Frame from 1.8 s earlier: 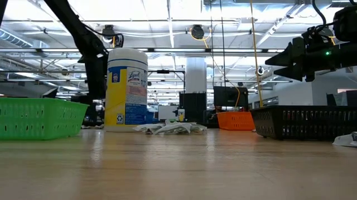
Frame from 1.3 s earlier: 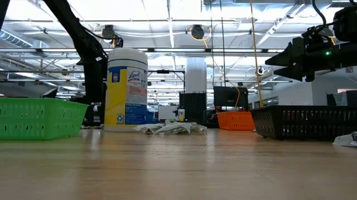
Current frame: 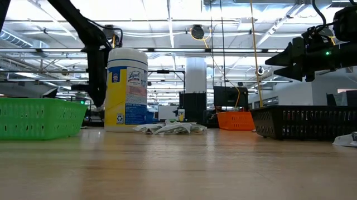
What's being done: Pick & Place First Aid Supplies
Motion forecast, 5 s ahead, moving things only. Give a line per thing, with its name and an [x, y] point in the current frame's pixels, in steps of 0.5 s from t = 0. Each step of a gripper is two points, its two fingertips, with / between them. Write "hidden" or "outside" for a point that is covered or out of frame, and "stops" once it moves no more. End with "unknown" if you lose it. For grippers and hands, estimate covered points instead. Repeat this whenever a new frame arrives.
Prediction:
robot's left gripper: [100, 111]/[100, 111] [98, 101]/[98, 101] [127, 100]/[127, 100] [138, 110]/[138, 110] [137, 114]/[144, 113] [132, 105]/[145, 103] [109, 105]/[123, 103] [76, 104]/[92, 104] [73, 119]/[88, 119] [76, 125]/[87, 127] [75, 126]/[81, 127]

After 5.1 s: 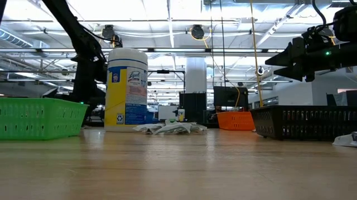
small white packet: [83, 127] [84, 126] [86, 116] [97, 103] hidden hidden hidden hidden hidden hidden hidden
robot's left gripper: [73, 127]/[80, 128] [72, 129]/[76, 130] [79, 121]/[79, 121] [90, 102]/[90, 102] [122, 99]/[122, 99] [135, 110]/[135, 110] [133, 109]/[143, 108] [139, 90]/[153, 87] [161, 59]/[170, 53] [181, 37]/[183, 23] [193, 4]/outside

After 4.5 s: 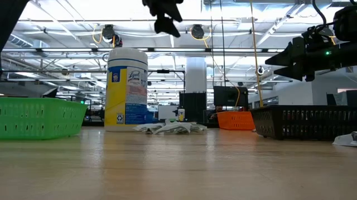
long white and green packet: [172, 128] [172, 128] [172, 128] [172, 128] [172, 125] [170, 109] [167, 92] [157, 77] [116, 70] [59, 78] hidden
robot's left gripper: [181, 37]/[183, 23] [193, 4]/outside [180, 56]/[176, 36] [181, 108]/[179, 117] [180, 117]/[180, 134] [180, 128]/[179, 133] [176, 116]/[175, 117] [176, 74]/[176, 74] [131, 73]/[131, 73] [64, 80]/[64, 80] [47, 113]/[46, 113]

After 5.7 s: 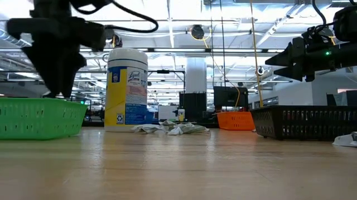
long white and green packet: [178, 129] [178, 129] [178, 129] [178, 129] [178, 129] [178, 129] [177, 129] [155, 115] [131, 100] [108, 85] [56, 92]
long white and green packet: [149, 128] [149, 128] [149, 128] [149, 128] [149, 128] [149, 128] [149, 128] [145, 128] [140, 127] [136, 127] [136, 127]
robot's left gripper: [70, 99]/[60, 96] [93, 88]/[107, 84] [154, 96]/[177, 91] [166, 106]/[188, 103] [167, 115]/[189, 112] [170, 134]/[193, 133] [172, 140]/[185, 139] [163, 131]/[163, 131] [142, 92]/[142, 92] [90, 87]/[90, 87] [25, 96]/[25, 96]

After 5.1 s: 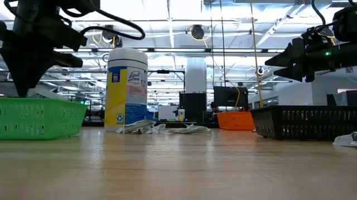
long white and green packet: [181, 130] [181, 130] [181, 130] [181, 130] [181, 130] [181, 130] [181, 130] [181, 130] [180, 130] [176, 125] [163, 112]
long white and green packet: [197, 128] [197, 128] [197, 128] [197, 128] [197, 128] [197, 128] [197, 128] [197, 128] [199, 127] [200, 123] [196, 120]
robot's left gripper: [22, 97]/[22, 97] [25, 97]/[14, 95] [36, 98]/outside [62, 82]/[55, 73] [97, 81]/[114, 73] [165, 94]/[189, 87] [177, 111]/[195, 108] [167, 130]/[177, 130] [171, 133]/[176, 134] [175, 125]/[175, 125] [154, 114]/[154, 114]

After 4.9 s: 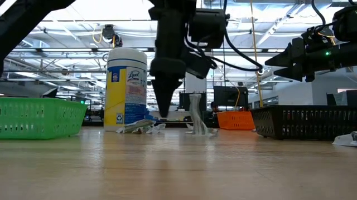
long white and green packet: [170, 116] [144, 103] [117, 87] [59, 85] [33, 95] hidden hidden hidden hidden hidden hidden
long white and green packet: [197, 115] [192, 133] stops
robot's left gripper: [164, 116]/[164, 116] [134, 103]/[134, 103] [109, 86]/[109, 86] [48, 88]/[48, 88] [30, 100]/[30, 100] [43, 102]/[29, 99] [33, 102]/[35, 96] [61, 96]/[87, 95] [154, 100]/[187, 96] [169, 126]/[197, 125] [176, 136]/[197, 136]

